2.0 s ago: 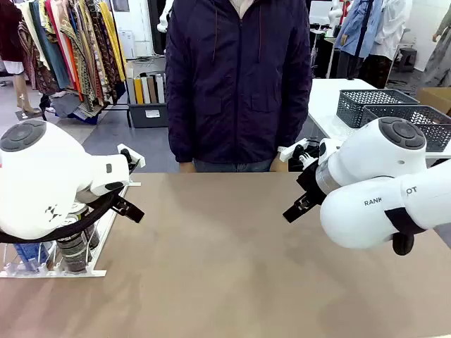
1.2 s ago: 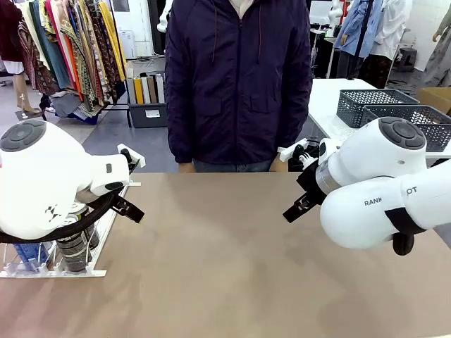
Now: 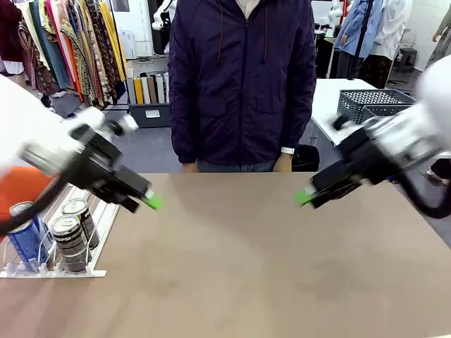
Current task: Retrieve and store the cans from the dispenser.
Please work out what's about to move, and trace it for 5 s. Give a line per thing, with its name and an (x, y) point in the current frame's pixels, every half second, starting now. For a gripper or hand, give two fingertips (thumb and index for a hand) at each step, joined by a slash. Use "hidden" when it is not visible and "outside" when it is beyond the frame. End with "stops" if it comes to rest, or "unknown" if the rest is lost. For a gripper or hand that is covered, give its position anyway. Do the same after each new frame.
dark gray plastic basket: (407, 128) (407, 128) (406, 128) (405, 128) (396, 134) (366, 199) (360, 213) stops
hand on the left: (198, 180)/(192, 188) (232, 179)/(226, 187) (305, 165)/(302, 173) (384, 134)/(386, 139) (364, 128)/(371, 134) (316, 159)/(317, 176) (280, 165)/(278, 179) (247, 164)/(243, 171) (184, 178)/(178, 187) (190, 183)/(183, 191) (190, 183)/(184, 190)
hand on the right: (274, 171)/(280, 180) (289, 164)/(294, 171) (318, 146)/(321, 152) (348, 120)/(357, 125) (350, 112)/(354, 111) (355, 158)/(360, 155) (326, 169)/(332, 169) (290, 170)/(296, 175) (271, 173)/(278, 180) (274, 176)/(280, 183) (275, 174)/(282, 182)
robot's left gripper: (162, 210)/(141, 211) (5, 135)/(11, 164) outside outside outside outside (39, 207)/(5, 207) (32, 205)/outside (62, 208)/(19, 214) (74, 225)/(32, 232) (85, 227)/(46, 233)
robot's right gripper: (315, 209)/(298, 206) (449, 153)/outside outside outside outside stops

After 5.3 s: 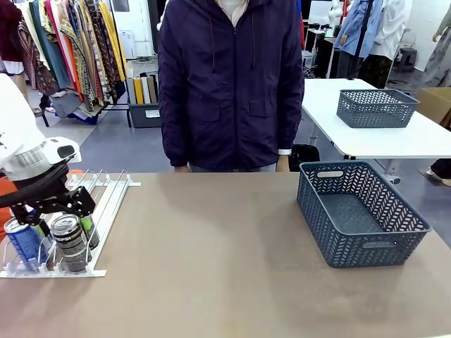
black Pepsi can: (72, 244) (71, 244) (69, 243) (49, 229) (24, 216) (58, 211) (161, 206) (193, 212) (224, 217) (235, 220) (235, 220)
black Pepsi can: (81, 224) (81, 224) (81, 224) (76, 234) (71, 244) stops
hand on the left: (190, 182)/(184, 190) (204, 181)/(198, 189) (215, 180)/(209, 188) (215, 180)/(209, 188) (215, 180)/(209, 188) (215, 179)/(209, 188) (215, 179)/(209, 187) (215, 179)/(209, 187) (214, 179)/(209, 187) (214, 179)/(209, 187) (247, 161)/(240, 167)
hand on the right: (276, 173)/(283, 181) (283, 173)/(288, 181) (289, 173)/(294, 181) stops
robot's left gripper: (87, 228)/(49, 234) (85, 232)/(53, 236) (82, 233)/(56, 237) (68, 218)/(40, 221) (29, 196)/outside (30, 199)/outside (167, 196)/(141, 195) (252, 210)/(229, 207) (250, 214)/(228, 210) (254, 209)/(224, 203) (241, 152)/(203, 155)

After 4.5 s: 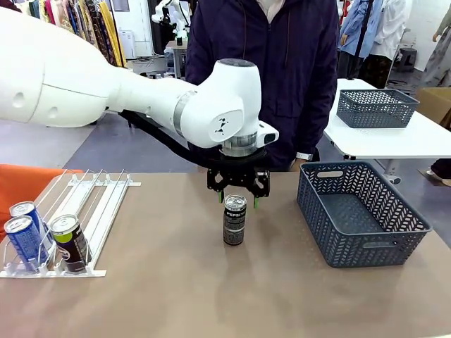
black Pepsi can: (235, 220) (235, 220) (235, 220) (253, 209) (348, 175) (352, 187) stops
hand on the left: (214, 179)/(209, 187) (247, 161)/(240, 167) (245, 189)/(218, 196) (262, 192)/(254, 209) (347, 154)/(362, 165) (352, 173)/(366, 187) (273, 173)/(276, 183) (204, 173)/(199, 182) (188, 176)/(183, 184) (187, 179)/(181, 187) (187, 181)/(181, 189)
hand on the right: (290, 175)/(295, 182) (290, 175)/(295, 182) (292, 171)/(297, 179) (293, 168)/(298, 175) (302, 163)/(307, 170) (297, 163)/(302, 170) (284, 167)/(290, 175) (272, 171)/(279, 178) (268, 172)/(275, 180) stops
robot's left gripper: (254, 209)/(224, 203) (241, 152)/(203, 155) (99, 97)/(69, 123) outside outside outside outside (68, 142)/(35, 164) (83, 192)/(45, 203) (90, 213)/(52, 221) (88, 220)/(50, 225)

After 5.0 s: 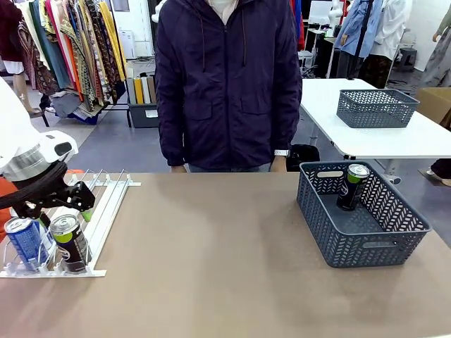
black Pepsi can: (71, 244) (71, 244) (70, 244) (65, 230) (54, 179) (59, 168) (90, 170) (193, 177) (227, 193) (226, 197) (225, 201)
hand on the left: (187, 181)/(181, 189) (191, 181)/(185, 189) (210, 179)/(204, 187) (221, 176)/(215, 184) (223, 171)/(218, 180) (219, 173)/(214, 182) (215, 176)/(209, 185) (212, 178)/(206, 187) (212, 178)/(207, 186) (220, 175)/(214, 182) (229, 172)/(222, 178)
hand on the right: (270, 173)/(276, 181) (272, 170)/(278, 177) (282, 171)/(288, 179) (294, 173)/(299, 181) (299, 175)/(304, 183) (294, 175)/(300, 183) (288, 175)/(293, 183) stops
robot's left gripper: (88, 220)/(50, 225) (90, 229)/(52, 232) (82, 234)/(57, 236) (81, 228)/(55, 229) (68, 169)/(39, 170) (68, 162)/(39, 164) (94, 157)/(68, 159) (211, 172)/(190, 168) (239, 192)/(221, 185) (237, 193)/(218, 186) (240, 174)/(213, 168)

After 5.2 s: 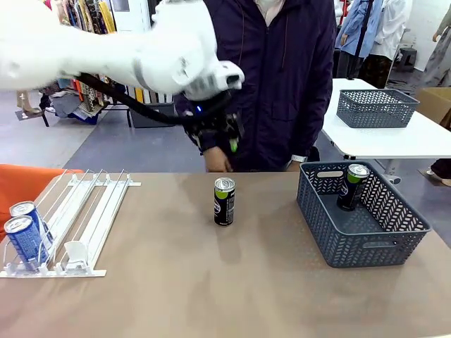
black Pepsi can: (224, 202) (224, 202) (225, 202) (267, 169) (318, 175) (328, 184) (329, 188) stops
hand on the left: (232, 170)/(225, 177) (234, 182)/(224, 187) (237, 193)/(224, 198) (268, 151)/(271, 163) (319, 156)/(327, 169) (306, 153)/(308, 162) (250, 152)/(247, 158) (224, 164)/(220, 171) (198, 175)/(193, 184) (195, 178)/(189, 186) (236, 169)/(230, 174)
hand on the right: (285, 175)/(291, 183) (287, 174)/(293, 181) (289, 172)/(295, 180) (291, 172)/(296, 180) (291, 169)/(297, 177) (289, 170)/(295, 178) (283, 172)/(289, 180) (276, 173)/(282, 181) (269, 174)/(275, 181) (269, 172)/(275, 179) (277, 168)/(282, 172)
robot's left gripper: (233, 149)/(203, 145) (194, 113)/(163, 120) (194, 113)/(163, 120) (182, 106)/(152, 119) (129, 70)/(108, 95) outside/(12, 138) (13, 127)/(34, 165) (1, 122)/(24, 161) (18, 133)/(33, 170) (24, 203)/(3, 219) outside

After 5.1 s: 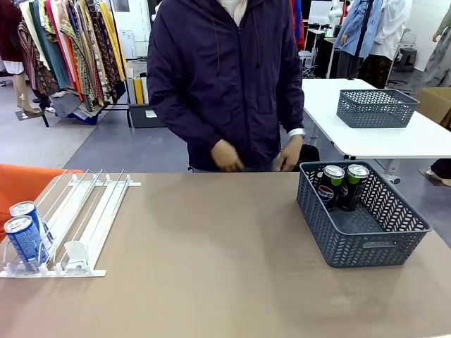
black Pepsi can: (352, 187) (352, 187) (354, 184) (384, 149) (378, 125) (382, 122) stops
black Pepsi can: (329, 188) (329, 188) (331, 184) (373, 154) (381, 131) (388, 129) stops
blue Pocari Sweat can: (27, 244) (27, 244) (27, 244) (27, 244) (27, 244) (27, 244) hidden hidden hidden hidden (74, 177)
blue Pocari Sweat can: (32, 227) (32, 227) (32, 227) (32, 227) (32, 227) (32, 227) (30, 231) (25, 238) (21, 244) stops
dark gray plastic basket: (361, 214) (361, 214) (365, 209) (403, 168) (403, 134) (406, 130) stops
hand on the left: (244, 167)/(238, 172) (309, 158)/(300, 184) (308, 164)/(310, 183) (360, 146)/(369, 158) (386, 129)/(395, 134) (394, 125)/(404, 132) (354, 136)/(362, 145) (283, 157)/(284, 165) (212, 178)/(207, 186) (190, 185)/(184, 192) (188, 186)/(182, 193)
hand on the right: (278, 168)/(283, 171) (350, 156)/(376, 167) (355, 158)/(366, 158) (371, 132)/(383, 128) (354, 109)/(362, 109) (359, 108)/(367, 108) (342, 122)/(350, 124) (309, 146)/(316, 150) (276, 169)/(282, 176) (268, 178)/(274, 186) (268, 177)/(274, 185)
robot's left gripper: outside (10, 208)/outside (38, 221)/outside (40, 232)/outside (40, 232)/(1, 238) (36, 236)/(10, 240) (36, 232)/(10, 235) outside outside outside (86, 172)/(62, 171)

